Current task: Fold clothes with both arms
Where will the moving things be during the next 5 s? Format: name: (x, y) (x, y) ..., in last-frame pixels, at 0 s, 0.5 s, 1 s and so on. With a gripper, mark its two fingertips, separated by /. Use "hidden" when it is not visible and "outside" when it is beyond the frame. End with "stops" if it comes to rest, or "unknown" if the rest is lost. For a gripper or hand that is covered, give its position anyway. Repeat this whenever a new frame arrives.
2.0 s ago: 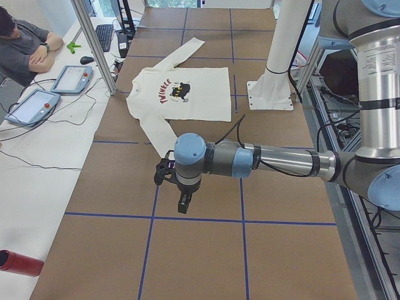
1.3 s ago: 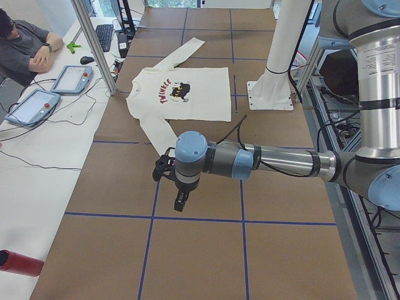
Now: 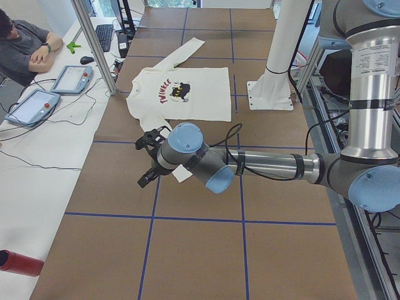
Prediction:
robot's right gripper: (195, 5)/(193, 1) (193, 16)/(193, 13) (192, 30)/(193, 26) (194, 36)/(194, 32) (193, 39)/(194, 36) (193, 40)/(193, 37) (192, 40)/(193, 38) (192, 39)/(192, 39) (185, 37)/(185, 37) (172, 35)/(172, 35) (156, 36)/(156, 35)

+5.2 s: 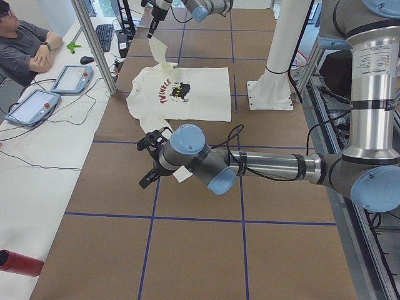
robot's left gripper: (145, 184)/(163, 169) (145, 185)/(163, 170) (145, 185)/(163, 170) (145, 185)/(163, 171) (144, 182)/(162, 168) (151, 168)/(168, 156) (164, 164)/(177, 150) (181, 160)/(192, 147) (190, 166)/(199, 155) (192, 170)/(199, 163) (193, 173)/(199, 165)
robot's right gripper: (150, 38)/(150, 38) (152, 67)/(152, 67) (155, 85)/(155, 84) (154, 88)/(156, 85) (151, 76)/(157, 66) (153, 54)/(156, 45) (166, 31)/(165, 24) (178, 19)/(175, 13) (183, 17)/(179, 11) stops

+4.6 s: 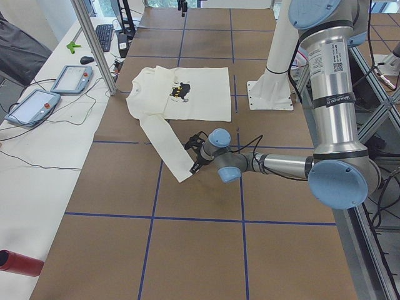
cream long-sleeved printed shirt: (176, 103) (176, 103) (176, 103) (176, 103) (176, 103) (176, 101) (176, 99) (176, 96) stops
robot's left gripper: (192, 172)/(199, 164) (193, 172)/(199, 166) (194, 173)/(199, 167) (195, 172)/(197, 169) (192, 166)/(192, 165) (173, 142)/(173, 142) (156, 105)/(156, 105) (148, 71)/(148, 71) (164, 68)/(164, 68) (176, 64)/(176, 64) (176, 62)/(177, 59)

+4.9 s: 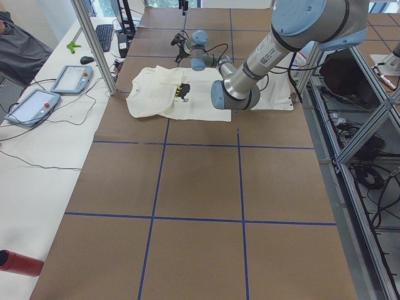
robot's left gripper: (176, 62)/(177, 60) (173, 65)/(178, 56) (169, 82)/(177, 73) (166, 98)/(178, 89) (165, 102)/(177, 93) stops
robot's right gripper: (184, 16)/(181, 10) (182, 16)/(178, 11) (178, 27)/(174, 22) (179, 49)/(176, 42) (176, 71)/(174, 60) (176, 84)/(174, 73) (176, 86)/(174, 77) (177, 87)/(175, 78) (178, 86)/(176, 79) (179, 87)/(177, 81) (179, 84)/(179, 84)

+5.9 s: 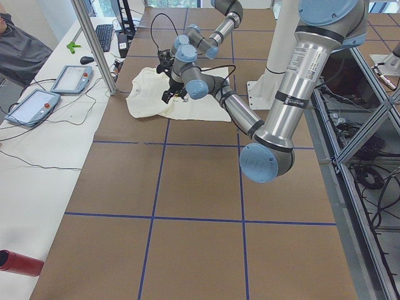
robot's left gripper: (167, 103)/(178, 93) (167, 102)/(178, 93) (167, 102)/(178, 92) (169, 101)/(178, 89) (184, 97)/(189, 83) (202, 101)/(202, 88) (216, 111)/(214, 102) (223, 120)/(221, 112) (226, 122)/(224, 115) (229, 121)/(227, 115) (230, 122)/(228, 115)
robot's right gripper: (168, 68)/(168, 68) (166, 66)/(166, 65) (165, 70)/(163, 63) (172, 64)/(172, 55) (192, 58)/(194, 54) (209, 55)/(213, 54) (213, 57)/(218, 56) stops

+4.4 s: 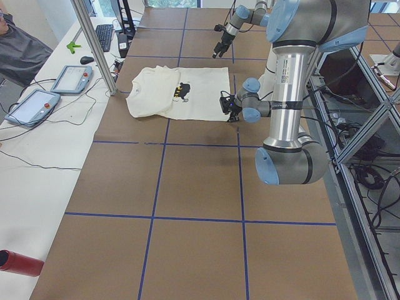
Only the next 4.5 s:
robot's left gripper: (228, 122)/(226, 115) (229, 122)/(228, 115) (230, 122)/(228, 116) (230, 122)/(228, 116) (230, 120)/(229, 117) (229, 118)/(229, 118) (228, 107)/(228, 107) (227, 104)/(227, 104) stops
robot's right gripper: (214, 58)/(219, 57) (214, 59)/(220, 58) (215, 59)/(221, 58) (215, 59)/(221, 59) (216, 60)/(221, 59) (216, 60)/(222, 59) (218, 64)/(224, 62) (223, 67)/(229, 64) (226, 68)/(231, 65) (228, 69)/(231, 66)

